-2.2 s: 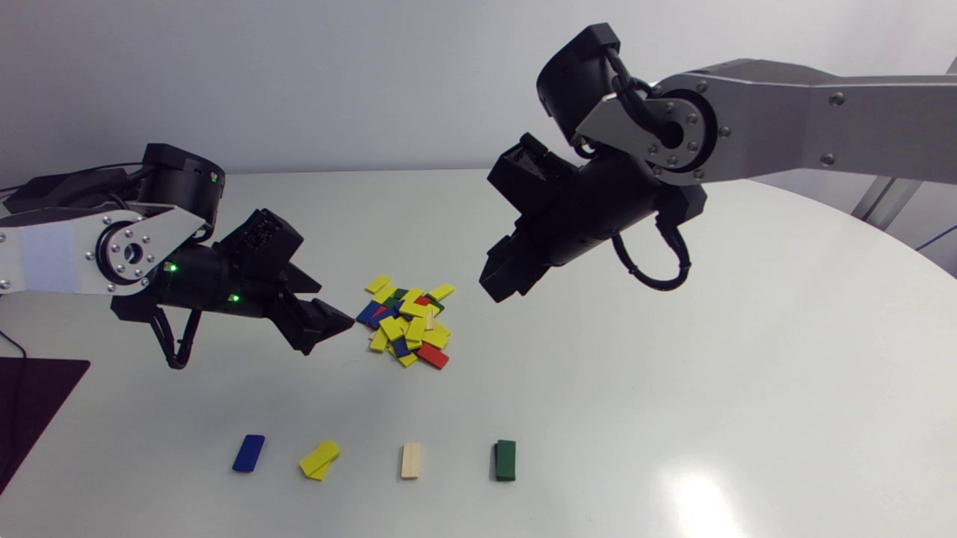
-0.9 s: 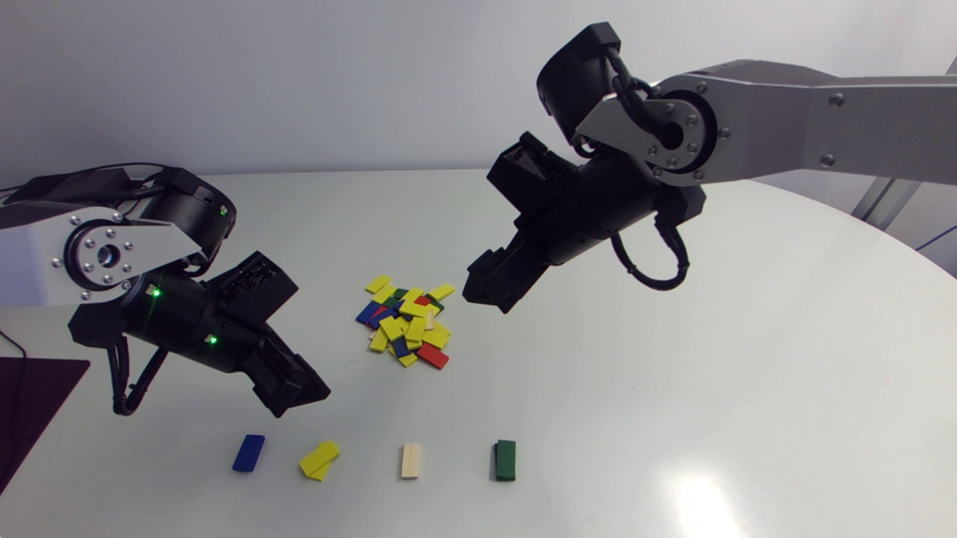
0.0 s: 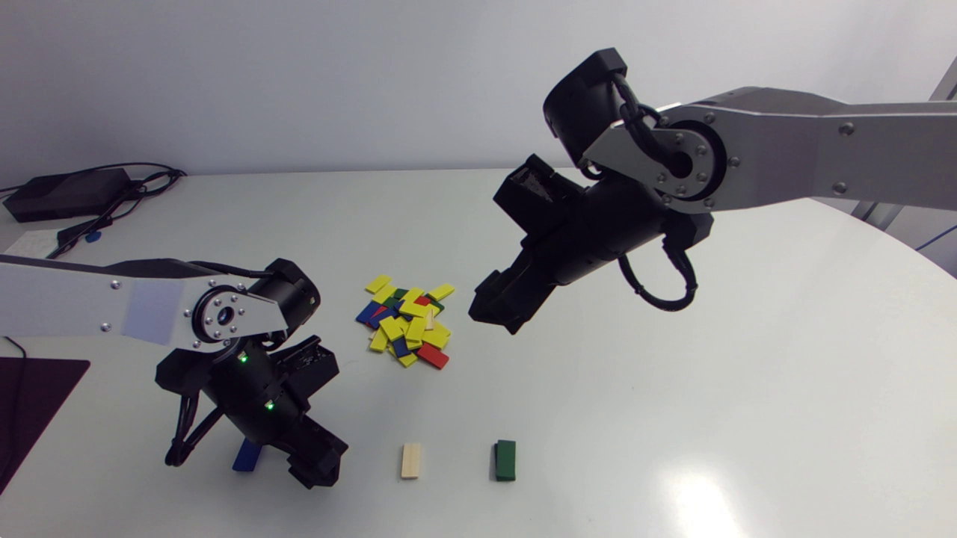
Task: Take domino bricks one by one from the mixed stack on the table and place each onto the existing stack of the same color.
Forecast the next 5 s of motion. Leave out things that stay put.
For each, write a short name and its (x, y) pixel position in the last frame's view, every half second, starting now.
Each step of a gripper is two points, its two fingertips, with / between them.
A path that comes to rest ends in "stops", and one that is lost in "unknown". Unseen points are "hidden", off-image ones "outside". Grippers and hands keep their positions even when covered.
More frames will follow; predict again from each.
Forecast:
yellow domino brick: hidden hidden (320, 462) (320, 462) (316, 460) (312, 458) (310, 448) (318, 448) (323, 449) (331, 448) (335, 447)
robot's left gripper: (292, 455)/(333, 491) (301, 453)/(337, 487) (311, 443)/(342, 473) (312, 447)/(336, 469) (308, 448)/(326, 464) (309, 451)/(321, 462) (305, 441)/(316, 449) (318, 443)/(329, 451) (315, 439)/(327, 447) (333, 444)/(344, 453) (333, 442)/(344, 451)

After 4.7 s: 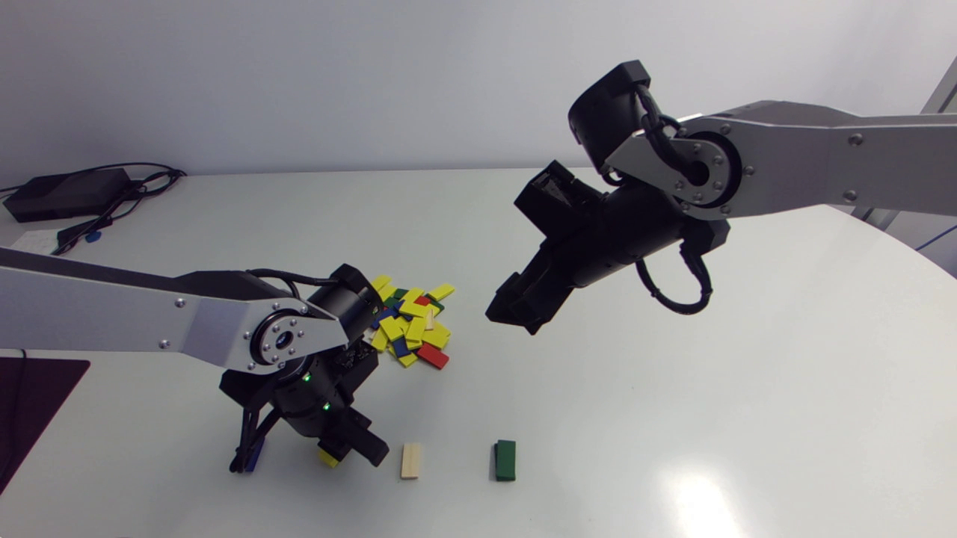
robot's left gripper: (334, 443)/(346, 451) (331, 439)/(342, 448) (323, 446)/(335, 455) (318, 445)/(339, 462) (320, 389)/(357, 412) (320, 322)/(359, 339) (357, 321)/(382, 351) (365, 326)/(383, 367) (378, 305)/(395, 344) (380, 313)/(396, 353) (388, 324)/(397, 346)
robot's right gripper: (485, 324)/(524, 283) (485, 326)/(523, 285) (486, 327)/(523, 286) (490, 326)/(527, 286) (489, 327)/(527, 286) (476, 342)/(512, 302) (477, 337)/(512, 297) (487, 339)/(521, 299) stops

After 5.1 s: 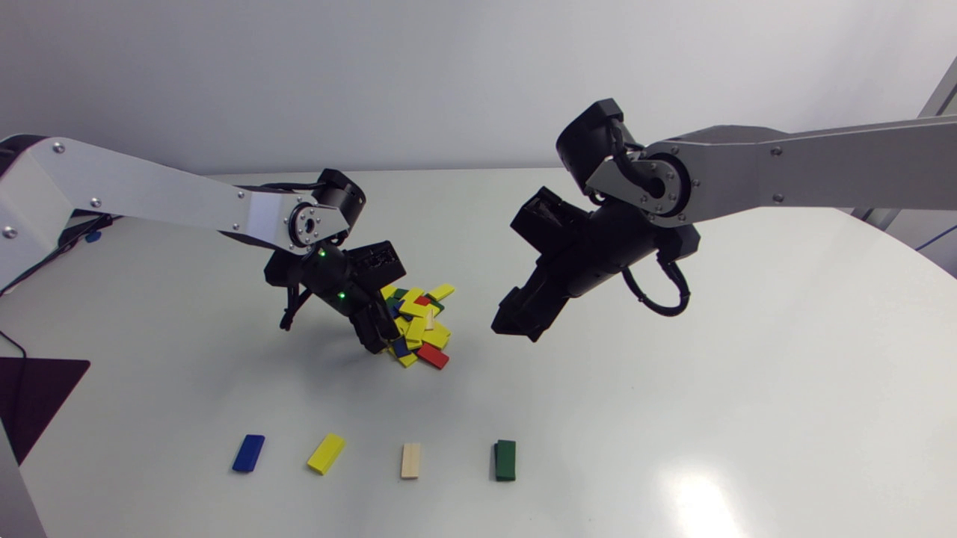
yellow domino brick: (392, 329) (392, 329) (392, 329) (392, 329) (393, 330) (392, 329) (366, 352) (328, 405) (324, 441) (321, 455) (321, 450)
robot's left gripper: (390, 327)/(396, 343) (389, 329)/(395, 345) (386, 316)/(397, 341) (384, 325)/(395, 349) (385, 326)/(395, 351) (390, 330)/(398, 348) (369, 322)/(372, 348) (325, 416)/(314, 450) (333, 434)/(315, 468) (329, 444)/(308, 476) (330, 437)/(309, 467)

